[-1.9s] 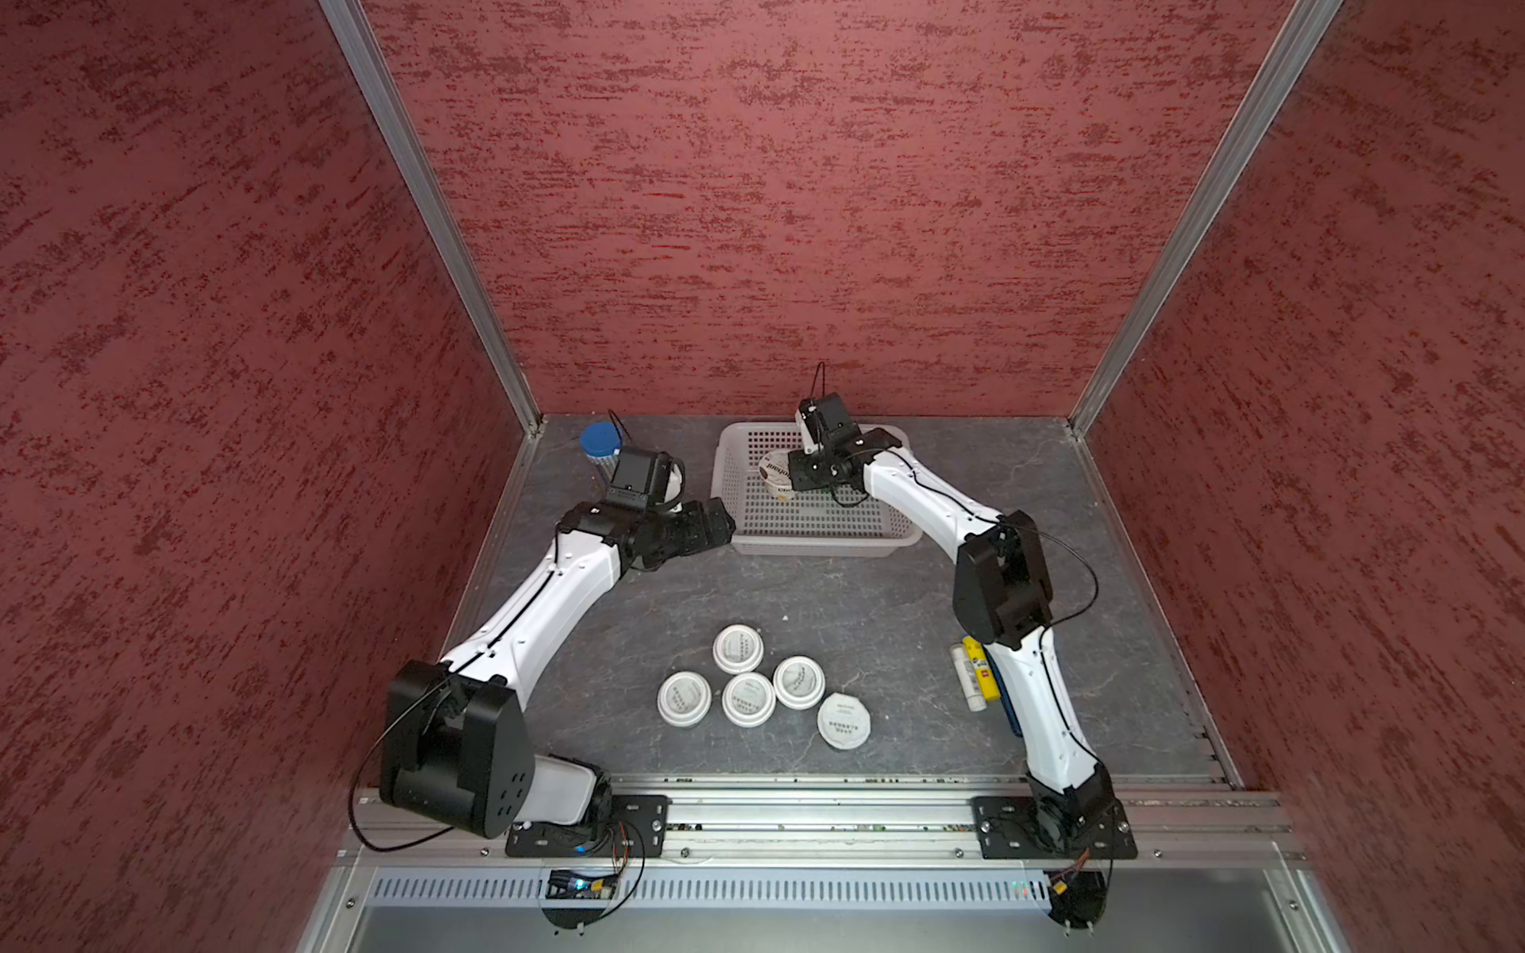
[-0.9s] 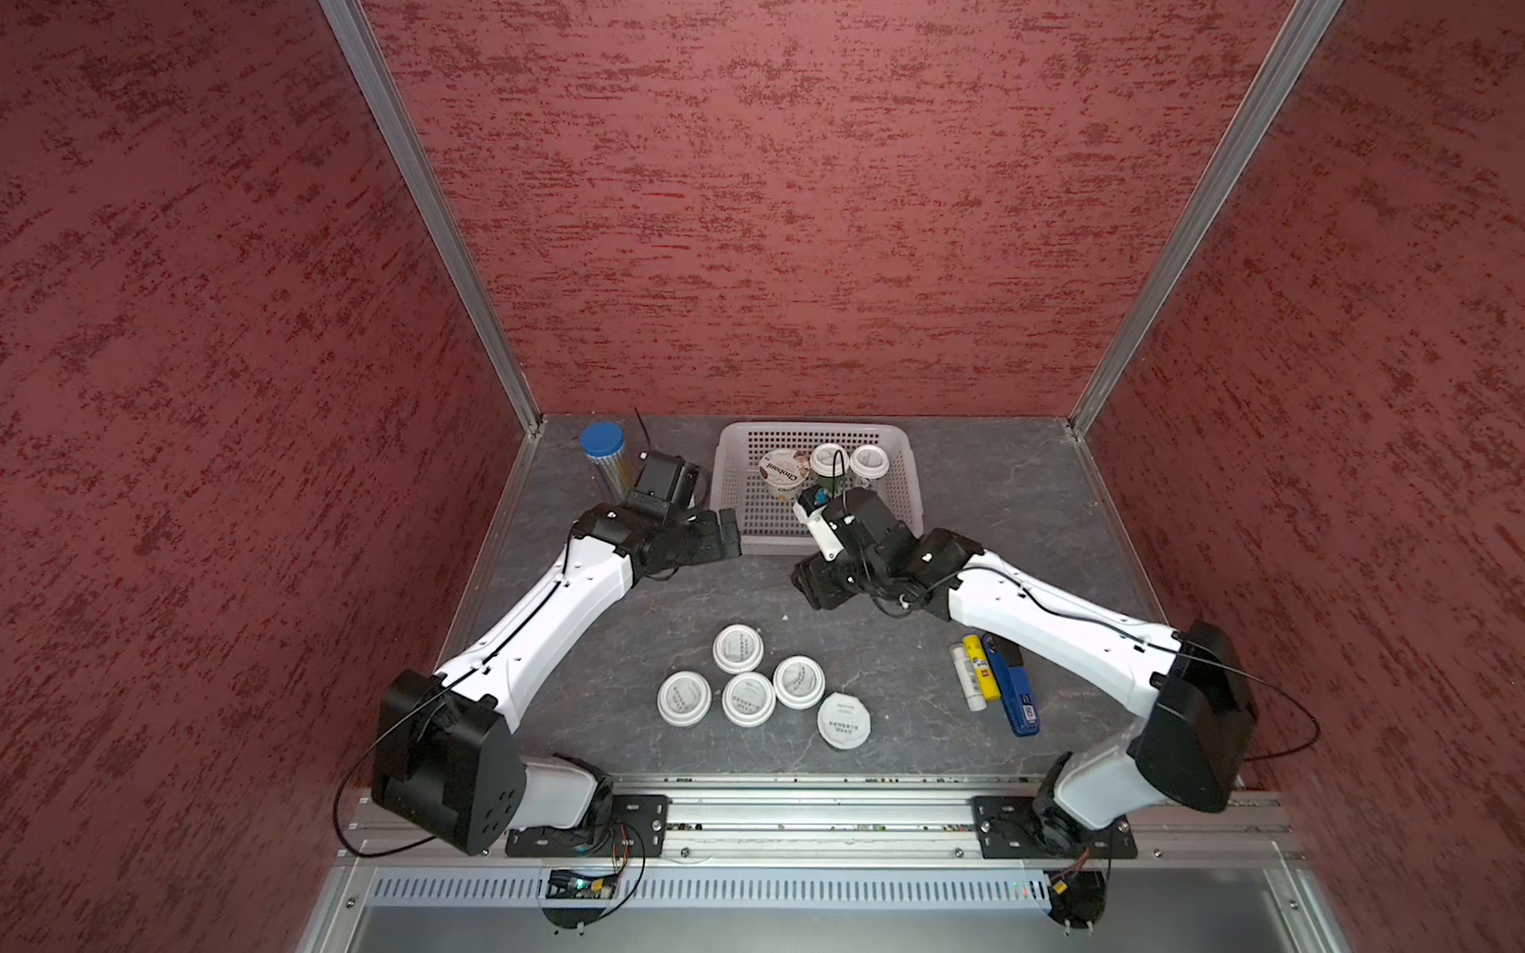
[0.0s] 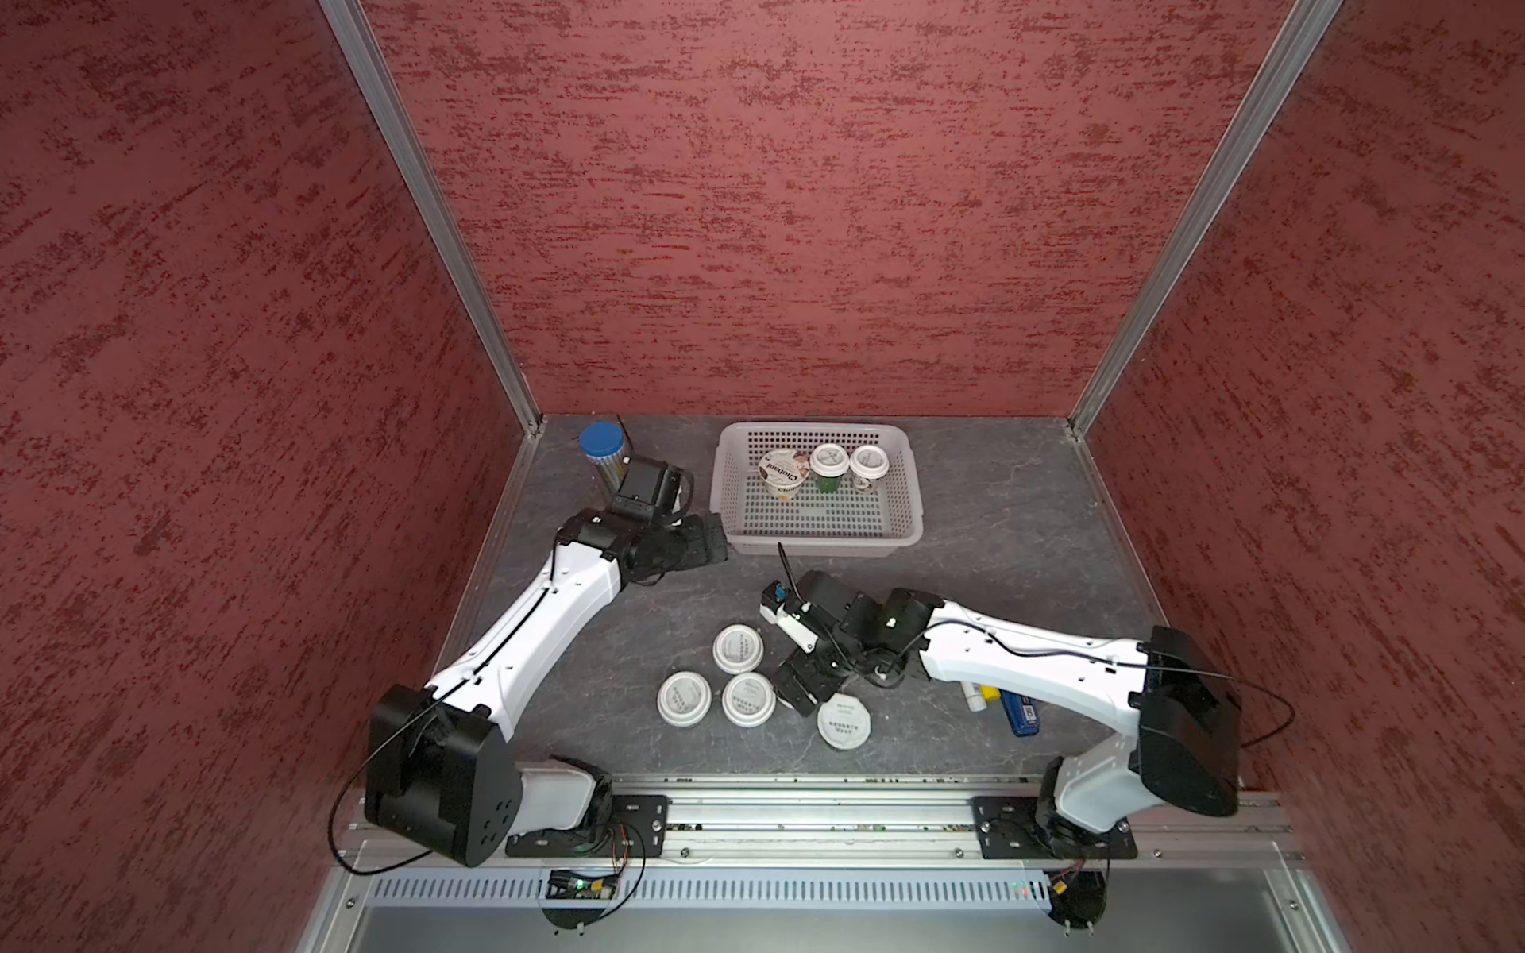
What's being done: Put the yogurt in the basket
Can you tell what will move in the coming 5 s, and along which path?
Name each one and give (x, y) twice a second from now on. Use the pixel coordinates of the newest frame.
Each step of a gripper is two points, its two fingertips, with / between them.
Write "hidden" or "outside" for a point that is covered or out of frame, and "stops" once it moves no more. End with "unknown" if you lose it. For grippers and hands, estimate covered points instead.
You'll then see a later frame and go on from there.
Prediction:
white yogurt cup: (798, 684) (798, 684) (798, 684) (799, 675) (803, 652) (806, 629) (808, 615) hidden (796, 489) (848, 492) (867, 486)
robot's right gripper: (777, 695)/(818, 648) (782, 697)/(818, 656) (790, 690)/(826, 651) (792, 687)/(826, 651) (794, 682)/(825, 651) (801, 657)/(834, 630) (786, 580)/(822, 557) (752, 483)/(788, 465) (774, 489)/(809, 473) (834, 486)/(870, 474) (850, 477)/(886, 467)

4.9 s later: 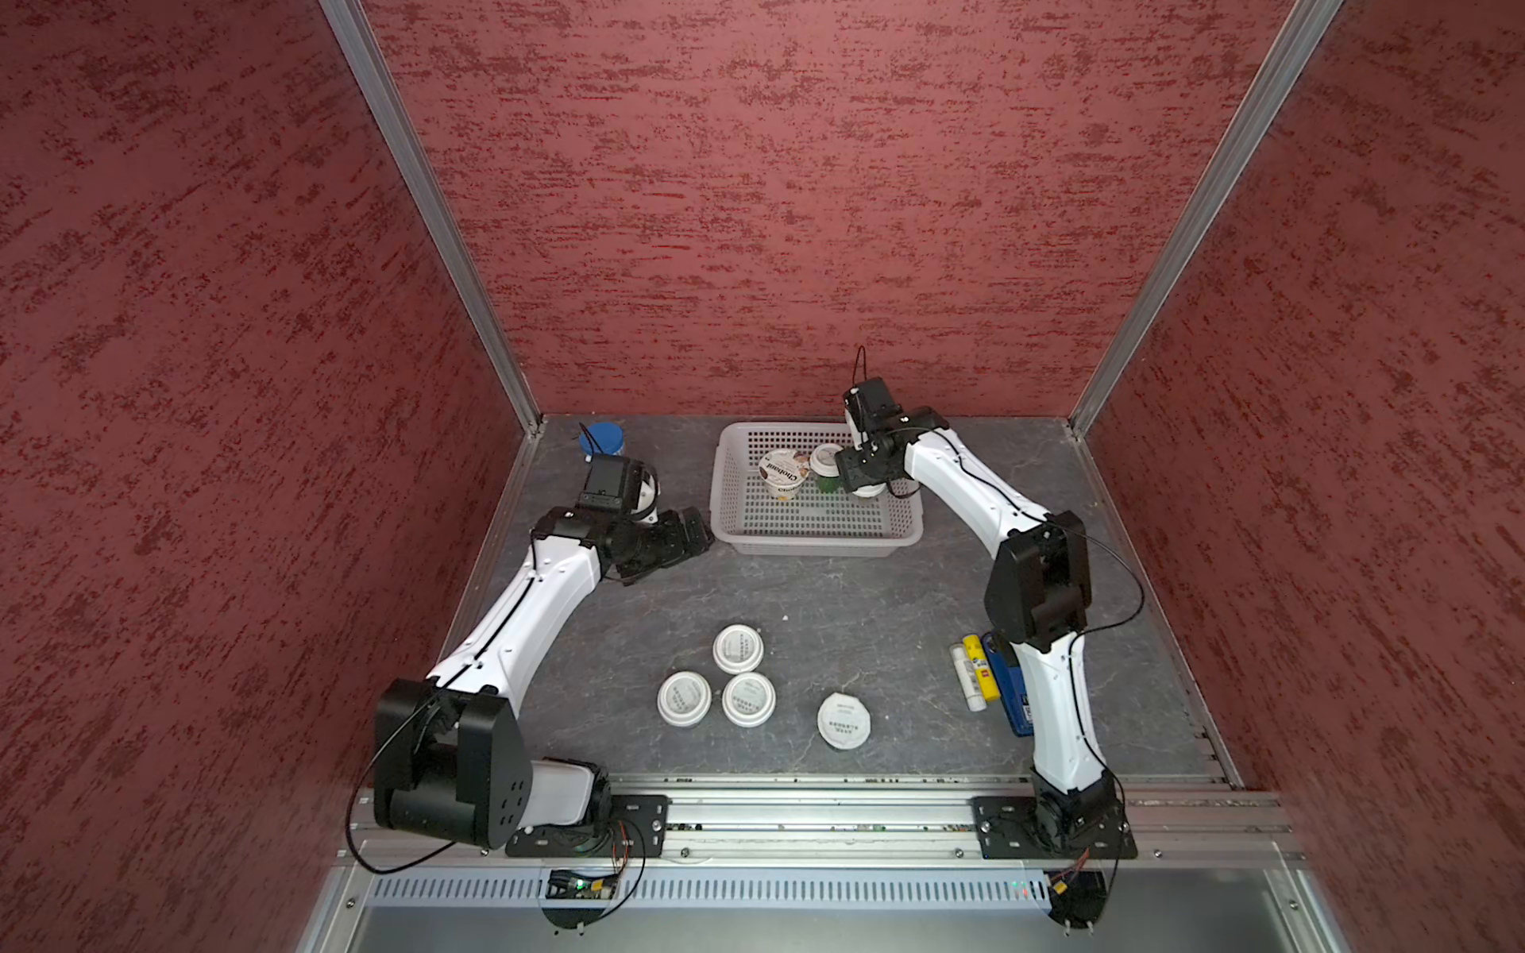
robot's left gripper: (661, 562)/(712, 539) (661, 562)/(712, 539) (661, 562)/(712, 539) (661, 562)/(712, 539) (661, 562)/(712, 539) (661, 562)/(712, 539) (673, 570)/(728, 553) (685, 574)/(741, 561) stops
robot's right gripper: (849, 476)/(885, 466) (851, 477)/(888, 467) (852, 489)/(890, 478) (854, 491)/(895, 479) (859, 493)/(899, 480) (858, 495)/(900, 481) (824, 522)/(869, 499) (807, 701)/(851, 652) (818, 746)/(863, 698) stops

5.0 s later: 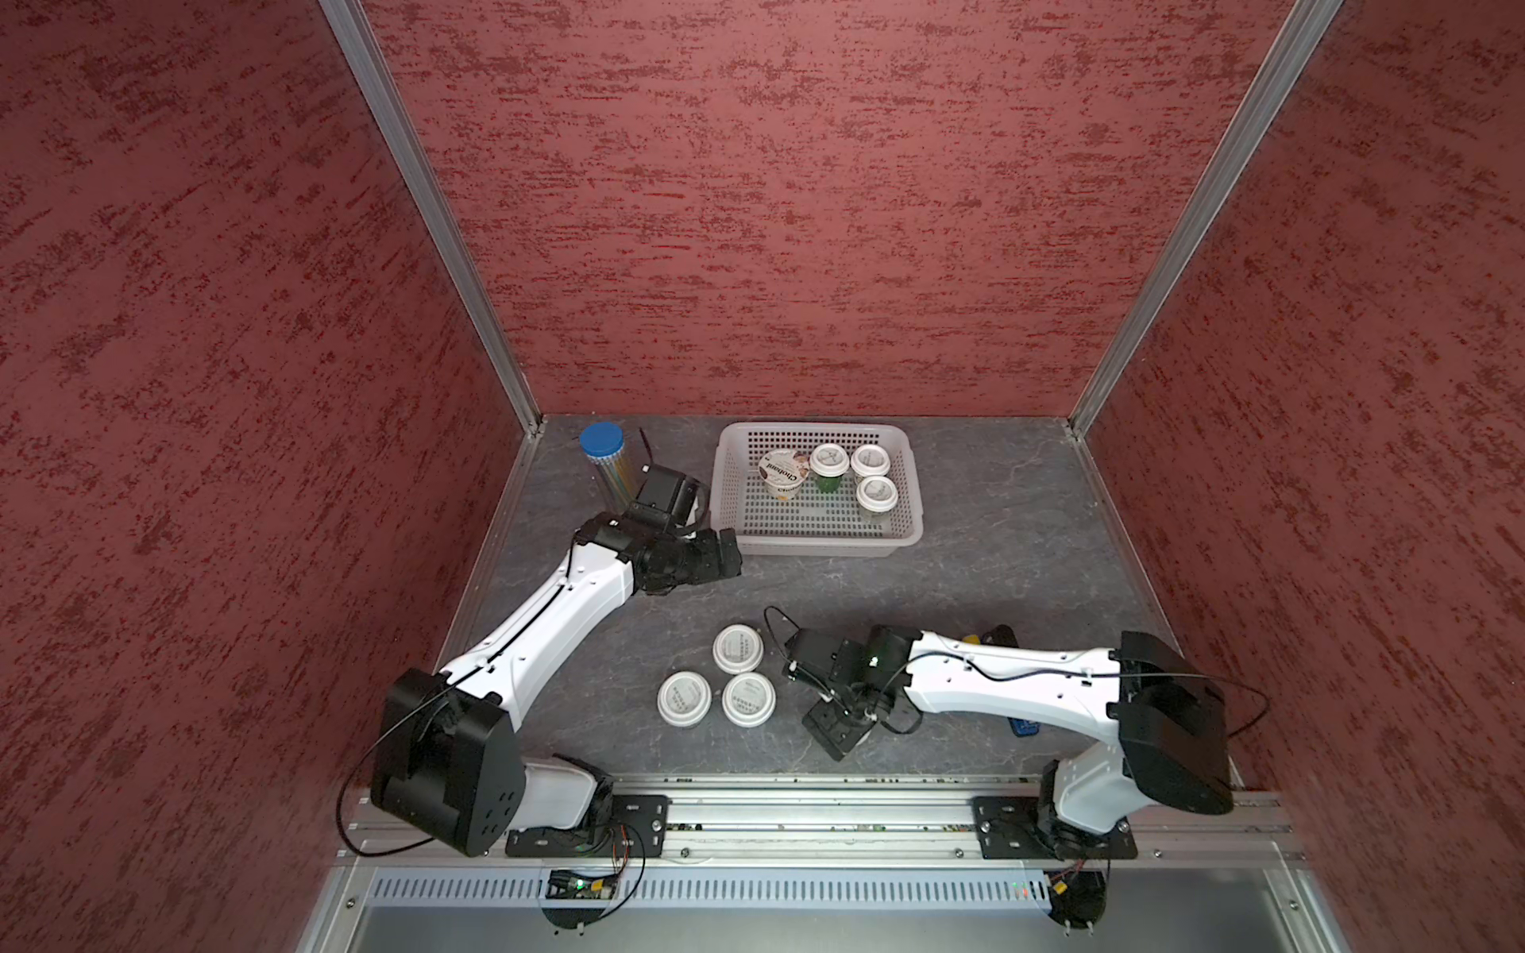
green yogurt cup with white lid: (846, 722) (846, 703) (841, 681) (841, 679) hidden hidden hidden hidden hidden (827, 496) (827, 497)
robot's right gripper: (824, 740)/(859, 703) (826, 717)/(862, 686) (813, 694)/(852, 663) (812, 691)/(857, 656) (819, 696)/(861, 665) (821, 694)/(859, 665) (811, 634)/(851, 607) (793, 514)/(833, 494) (808, 498)/(845, 481) stops

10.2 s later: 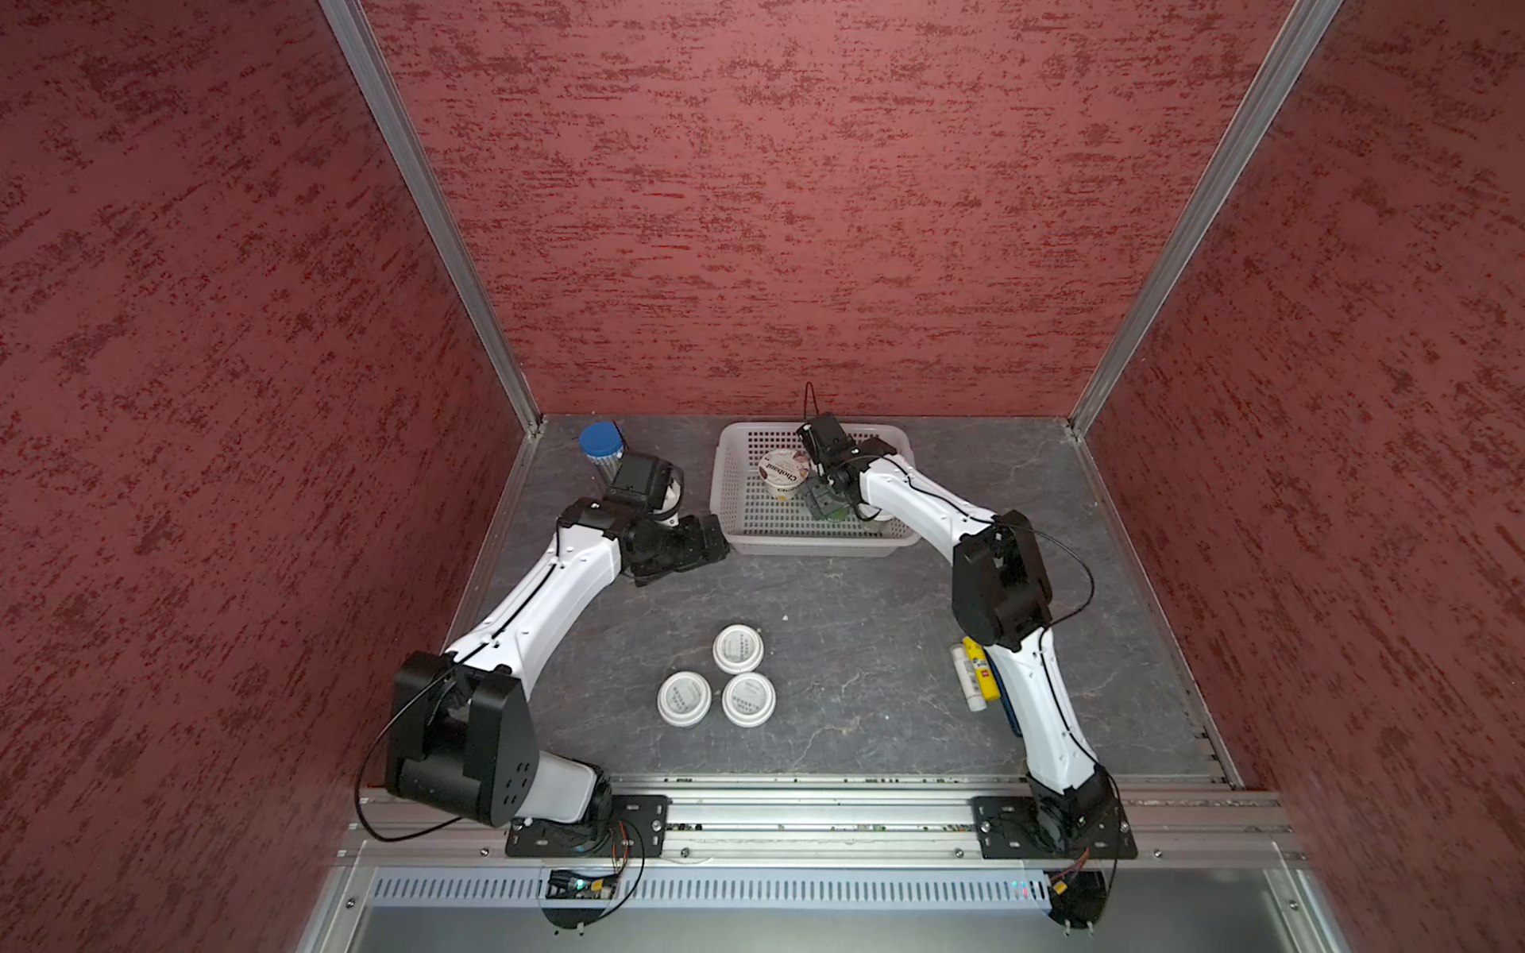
robot's left gripper: (674, 567)/(728, 549) (673, 568)/(727, 550) (649, 566)/(701, 542) (644, 585)/(697, 559) (621, 583)/(671, 550) stops
robot's right gripper: (823, 498)/(865, 478) (818, 494)/(862, 473) (758, 523)/(801, 492) (696, 660)/(734, 613) (718, 671)/(755, 628) (724, 660)/(757, 623) (740, 640)/(775, 607) (727, 633)/(769, 600) (736, 641)/(775, 611) stops

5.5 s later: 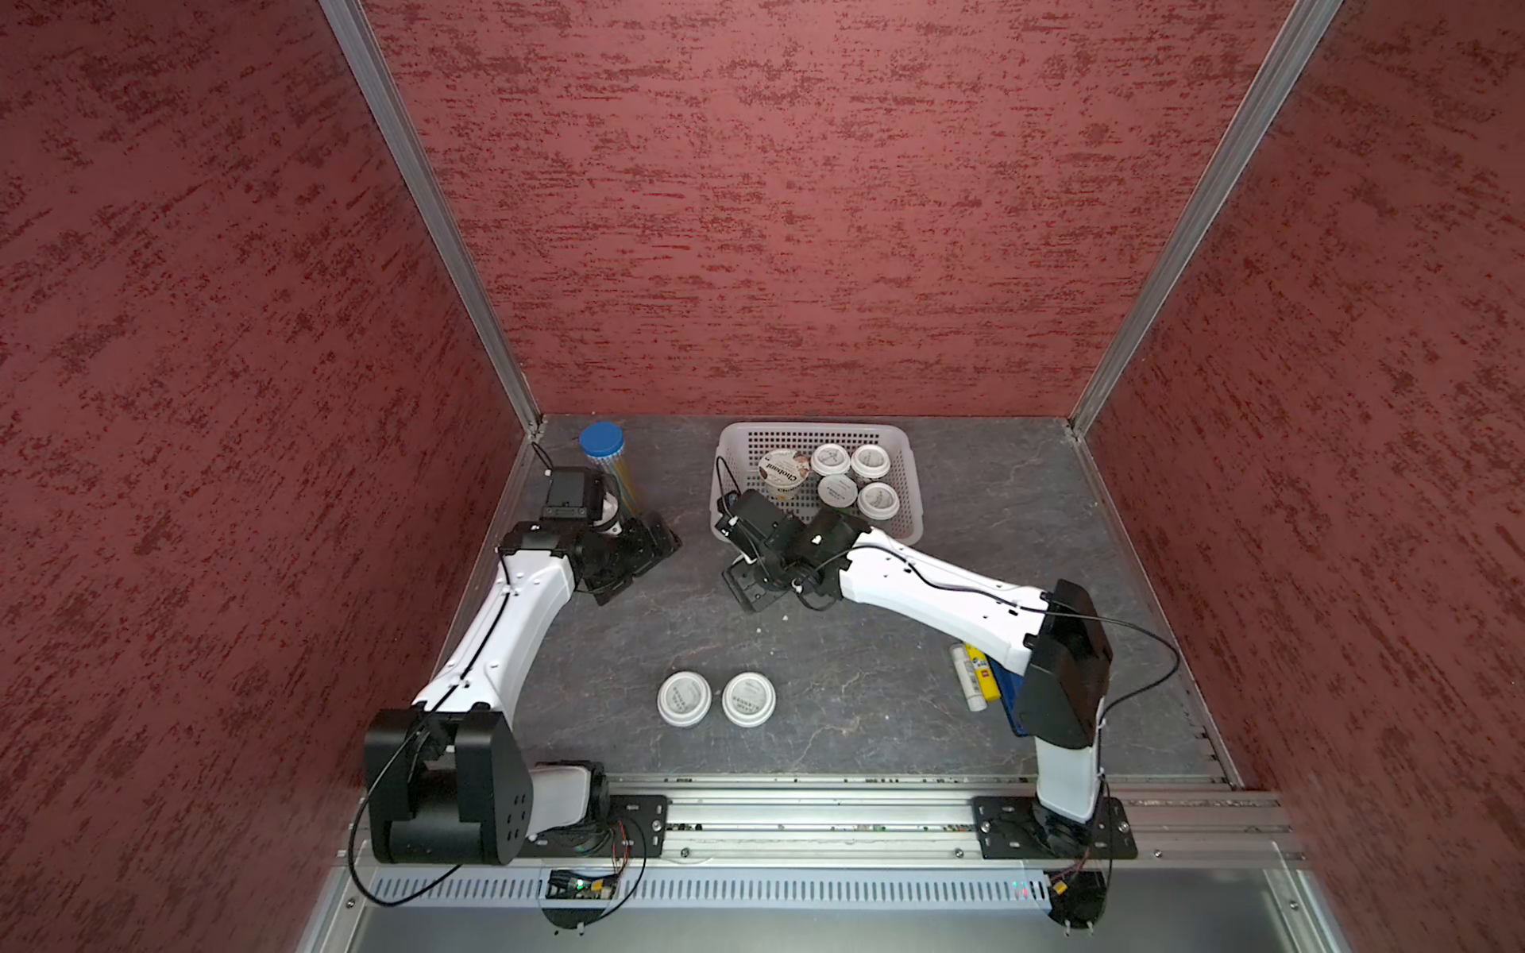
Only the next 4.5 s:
robot's left gripper: (633, 578)/(680, 544) (657, 550)/(705, 519) (662, 547)/(709, 517) (663, 549)/(710, 518) (663, 550)/(710, 519) (663, 551)/(710, 519) (662, 550)/(708, 519) (659, 578)/(708, 548) (647, 578)/(697, 547) (647, 587)/(697, 556)
robot's right gripper: (740, 585)/(777, 560) (767, 480)/(807, 463) (775, 497)/(810, 480) (781, 498)/(816, 482) (786, 497)/(823, 480) (784, 499)/(824, 480) (774, 479)/(819, 459) (758, 577)/(795, 542) (742, 682)/(772, 631) (728, 727)/(756, 667)

